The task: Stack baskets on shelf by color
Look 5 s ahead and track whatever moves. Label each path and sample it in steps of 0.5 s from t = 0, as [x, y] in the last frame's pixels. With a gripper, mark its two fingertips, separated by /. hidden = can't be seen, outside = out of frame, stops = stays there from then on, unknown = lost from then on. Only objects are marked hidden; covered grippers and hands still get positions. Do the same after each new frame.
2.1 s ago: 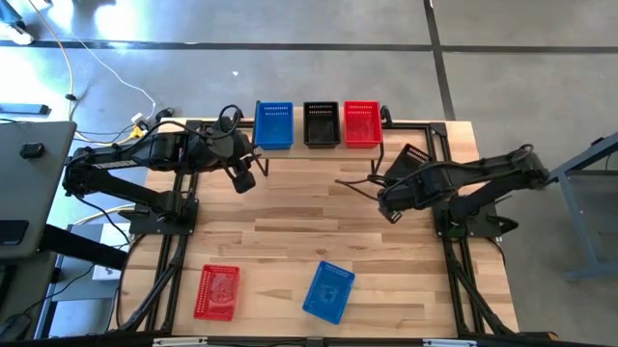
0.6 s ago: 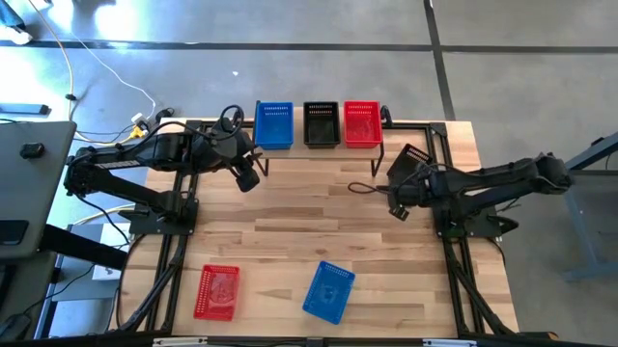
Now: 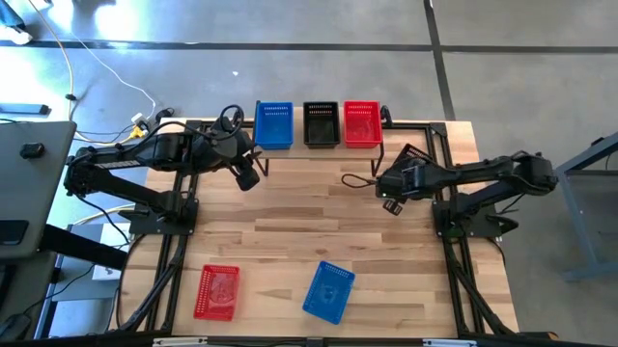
black plastic basket: [407, 170] [406, 174] [396, 184] [380, 193] [363, 198] [338, 199] [320, 200] [319, 204] [316, 202] [313, 201] [312, 200]
robot's left gripper: [258, 145]/[261, 152] [258, 145]/[261, 152] [258, 146]/[261, 151] [258, 148]/[262, 153] [262, 159]/[268, 162] [270, 170]/[277, 171] [275, 179]/[282, 180] [279, 191]/[287, 192] [291, 195]/[299, 196] stops
robot's right gripper: [396, 189]/[400, 183] [400, 191]/[401, 190] [388, 199]/[388, 199] [372, 218]/[372, 218] [359, 222]/[359, 222] [348, 223]/[348, 223] [331, 224]/[331, 224] [327, 227]/[327, 227] [321, 224]/[321, 224] stops

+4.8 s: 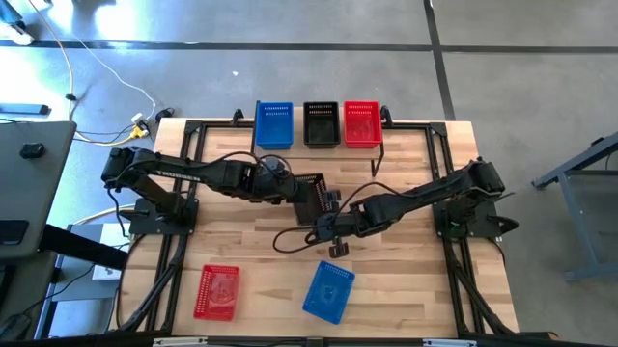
black plastic basket: [311, 200] [313, 200] [311, 200] [307, 200] [305, 174] [301, 133] [295, 101] [300, 96] [311, 107] [315, 112] [315, 113]
robot's left gripper: [291, 194]/[298, 194] [296, 196]/[296, 196] [296, 196]/[296, 196] [294, 191]/[294, 191] [292, 165]/[292, 165] [289, 125]/[289, 125] [281, 96]/[281, 96] [282, 89]/[282, 89] [298, 109]/[298, 109] [299, 111]/[299, 111] [301, 113]/[301, 113]
robot's right gripper: [317, 222]/[317, 222] [317, 222]/[317, 222] [319, 226]/[319, 218] [338, 221]/[339, 209] [342, 209]/[345, 197] [341, 197]/[346, 186] [344, 180]/[349, 170] stops

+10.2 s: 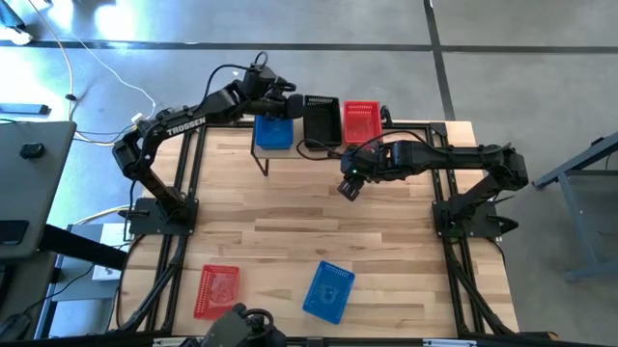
blue plastic basket: [328, 292] [328, 292] [328, 292] [328, 292] [328, 292] [328, 292] [328, 292] [327, 291] [326, 291] [314, 282] [296, 261]
robot's left gripper: [304, 113]/[308, 112] [292, 99]/[295, 100] [283, 128]/[285, 131] [274, 179]/[276, 183] [272, 205]/[273, 209] [270, 214]/[271, 219] [271, 206]/[273, 216] [272, 206]/[273, 216] [271, 213]/[271, 223] [267, 226]/[264, 238] [267, 230]/[263, 242]
robot's right gripper: [346, 174]/[353, 165] [344, 175]/[351, 166] [340, 202]/[345, 193] [345, 234]/[349, 224] [352, 261]/[361, 255] [357, 284]/[367, 280] [352, 287]/[363, 286] [344, 285]/[355, 286] [346, 282]/[351, 283] [335, 269]/[335, 269] [312, 249]/[312, 249]

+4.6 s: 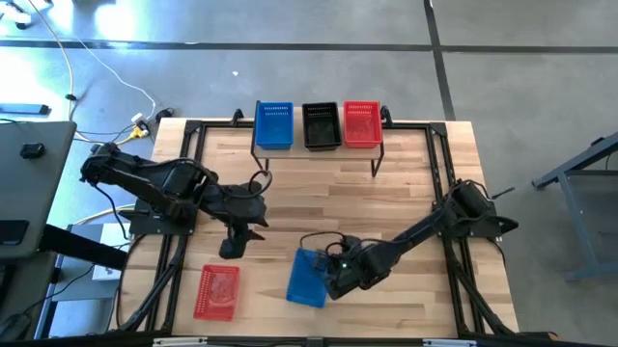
blue plastic basket: [308, 279] [294, 257] [285, 243] [281, 238] [279, 235] [276, 231] [273, 232] [270, 232] [271, 228] [271, 221] [267, 182]
robot's left gripper: [267, 228]/[264, 239] [267, 232]/[263, 243] [267, 238]/[263, 249] [265, 249]/[260, 261] [258, 259]/[253, 270] [263, 251]/[258, 261] [259, 247]/[255, 257] [257, 254]/[257, 255] [256, 252]/[256, 252] [255, 243]/[255, 243] [255, 209]/[255, 209]
robot's right gripper: [328, 264]/[328, 264] [309, 244]/[309, 244] [302, 226]/[302, 226] [301, 223]/[301, 223] [301, 226]/[301, 226] [294, 217]/[294, 217] [288, 222]/[288, 222] [288, 222]/[289, 222] [287, 215]/[294, 216] [294, 202]/[301, 202] [306, 179]/[313, 178]

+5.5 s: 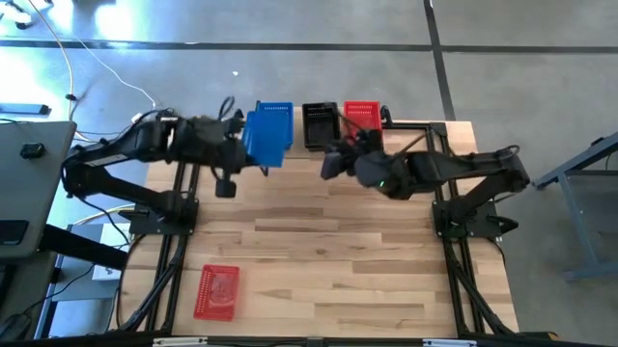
blue plastic basket: [264, 139] [268, 120] [271, 114] [273, 116] stops
robot's left gripper: [259, 164]/[259, 164] [265, 138]/[265, 138] [270, 131]/[270, 131] [267, 134]/[267, 134] [270, 135]/[270, 135] [269, 130]/[269, 135] [268, 129]/[268, 138] [251, 152]/[252, 161] [234, 199]/[235, 207] [217, 224]/[221, 231] [205, 240]/[211, 245]
robot's right gripper: [323, 144]/[331, 142] [339, 110]/[347, 109] [341, 102]/[348, 99] [342, 94]/[349, 92] [344, 89]/[351, 86] [344, 89]/[351, 86] [344, 89]/[351, 86] [341, 100]/[347, 98] [339, 116]/[346, 113] [341, 140]/[347, 137] [341, 153]/[347, 149]

